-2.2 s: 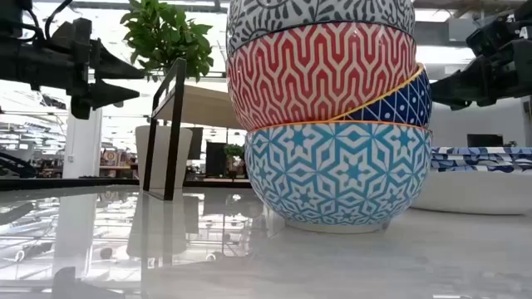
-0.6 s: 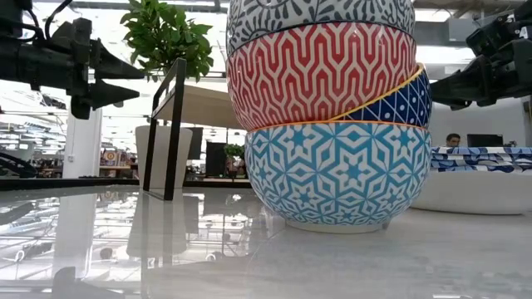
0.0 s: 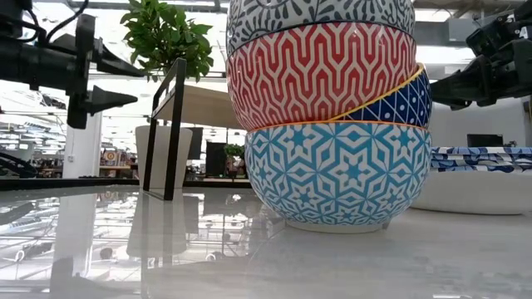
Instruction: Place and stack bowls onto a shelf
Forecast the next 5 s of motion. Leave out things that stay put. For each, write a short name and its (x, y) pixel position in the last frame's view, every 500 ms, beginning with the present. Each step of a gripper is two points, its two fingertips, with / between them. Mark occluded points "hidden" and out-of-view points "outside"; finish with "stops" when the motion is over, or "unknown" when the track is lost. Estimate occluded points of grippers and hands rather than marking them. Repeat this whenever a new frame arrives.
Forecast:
shallow white bowl with blue pattern: (476, 167) (476, 167) (476, 167) (476, 167) (476, 167) (476, 167) (476, 167) (476, 167) (470, 166) (467, 165) (463, 165)
shallow white bowl with blue pattern: (476, 174) (476, 174) (476, 174) (476, 174) (476, 174) (476, 174) (476, 174) (476, 174) (470, 173) (467, 173) (463, 172)
shallow white bowl with blue pattern: (476, 182) (476, 182) (476, 182) (476, 182) (476, 182) (476, 182) (476, 182) (476, 182) (470, 181) (467, 181) (463, 181)
shallow white bowl with blue pattern: (476, 189) (476, 189) (476, 189) (476, 189) (476, 189) (476, 189) (476, 189) (476, 189) (470, 189) (467, 189) (463, 189)
robot's left gripper: (136, 98)/(142, 76) (134, 101)/(140, 77) (136, 101)/(141, 74) (138, 85)/(139, 57) (128, 20)/outside outside outside outside outside outside (154, 1)/outside
robot's right gripper: (421, 96)/(416, 99) (420, 92)/(415, 94) (419, 83)/(416, 96) (417, 57)/(413, 73) (420, 11)/(416, 26) (417, 48)/(423, 64) (467, 113)/(477, 118) (504, 120)/(522, 121) (508, 154)/outside (509, 154)/outside (501, 160)/(524, 167)

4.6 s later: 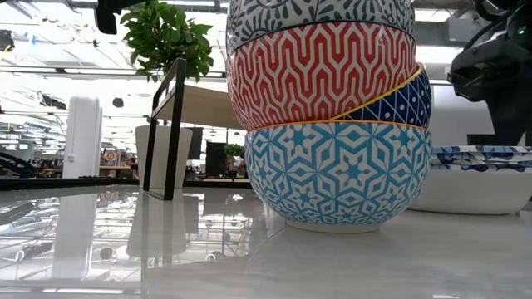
shallow white bowl with blue pattern: (466, 165) (463, 165) (465, 163) (473, 152) (451, 96) hidden hidden hidden hidden hidden hidden
robot's right gripper: (504, 152)/(530, 161) (499, 159)/(522, 167) (506, 160)/(520, 165) (517, 149)/(517, 149) (467, 79)/(467, 79) (398, 37)/(398, 37) (358, 73)/(358, 73) (353, 96)/(355, 97) (349, 91)/(356, 99) (394, 72)/(408, 84) (481, 116)/(508, 127)

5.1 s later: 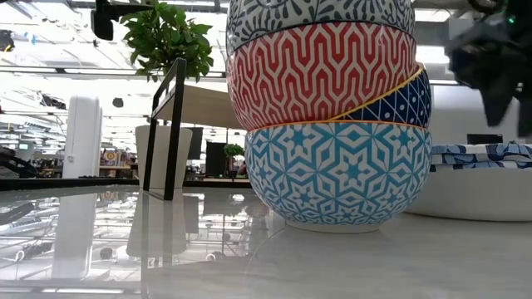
shallow white bowl with blue pattern: (476, 169) (476, 169) (476, 168) (476, 168) (480, 167) (482, 150) (434, 64) (406, 12) hidden hidden hidden
robot's left gripper: (153, 8)/outside (153, 16)/outside stops
robot's right gripper: (493, 129)/(523, 139) (501, 150)/outside (500, 160)/(530, 170) (510, 162)/(526, 168) (526, 163)/(530, 164) (514, 126)/(517, 128) (446, 56)/(448, 57) (391, 17)/(392, 18) (352, 58)/(353, 59) (347, 75)/(348, 75) (349, 75)/(353, 82)

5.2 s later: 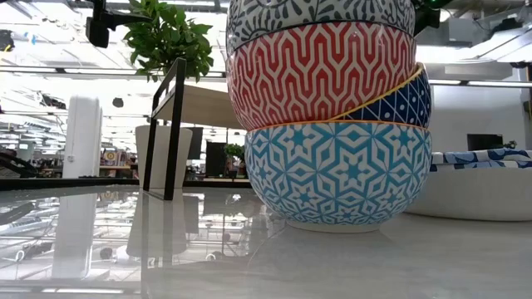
shallow white bowl with blue pattern: (476, 178) (476, 178) (476, 178) (476, 178) (476, 177) (475, 177) (473, 171) (471, 160) (468, 149) (423, 102) (387, 60)
shallow white bowl with blue pattern: (476, 191) (476, 191) (476, 191) (476, 191) (476, 191) (475, 191) (473, 189) (472, 185) (470, 182) (458, 158) (466, 172)
robot's left gripper: (150, 19)/outside (151, 19)/outside (150, 24)/outside (149, 24)/outside (149, 25)/outside (149, 27)/(155, 0) stops
robot's right gripper: (342, 69)/(349, 80) (379, 56)/(387, 67) (450, 98)/(465, 108) (478, 143)/(503, 155) (473, 156)/(497, 169) (481, 160)/(496, 169) (487, 167)/(498, 174) (495, 158)/(499, 161) (474, 127)/(477, 130) (448, 84)/(452, 87) (424, 49)/(426, 53)

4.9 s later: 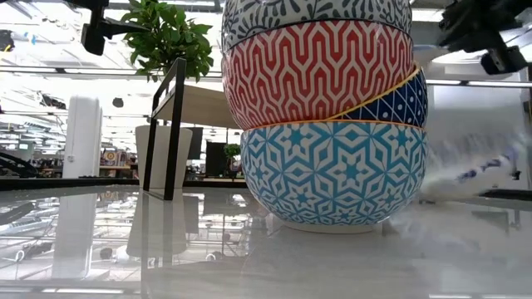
shallow white bowl with blue pattern: (464, 169) (476, 187) stops
robot's right gripper: (426, 55)/(429, 59) (401, 20)/(401, 21) (365, 39)/(366, 40) (350, 69)/(351, 71) (349, 63)/(357, 81) (400, 84)/(413, 103) (466, 106)/(462, 119) (485, 162)/(474, 159) (480, 157)/(468, 158) (481, 178)/(469, 173) (479, 175)/(479, 175)

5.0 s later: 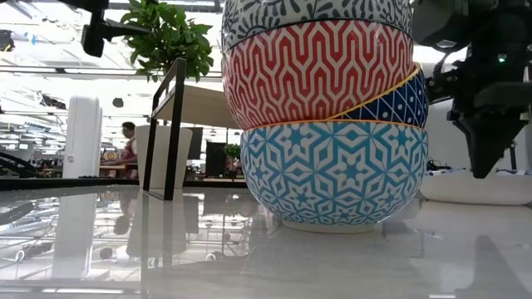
shallow white bowl with blue pattern: (477, 186) (474, 115) hidden hidden hidden hidden hidden hidden hidden hidden hidden
robot's left gripper: (149, 31)/(156, 6) (149, 31)/(156, 5) (149, 31)/(156, 6) (149, 34)/(156, 9) (149, 34)/(156, 9) (149, 33)/(156, 8) (151, 32)/(157, 6) (160, 16)/outside (157, 11)/outside (141, 38)/(138, 0) (141, 39)/(139, 3)
robot's right gripper: (479, 175)/(479, 175) (477, 59)/(477, 59) outside (332, 22)/(332, 22) (329, 64)/(329, 64) (327, 62)/(323, 63) outside/(326, 6) outside outside/(318, 4) (314, 26)/(300, 48) (292, 54)/(279, 73)

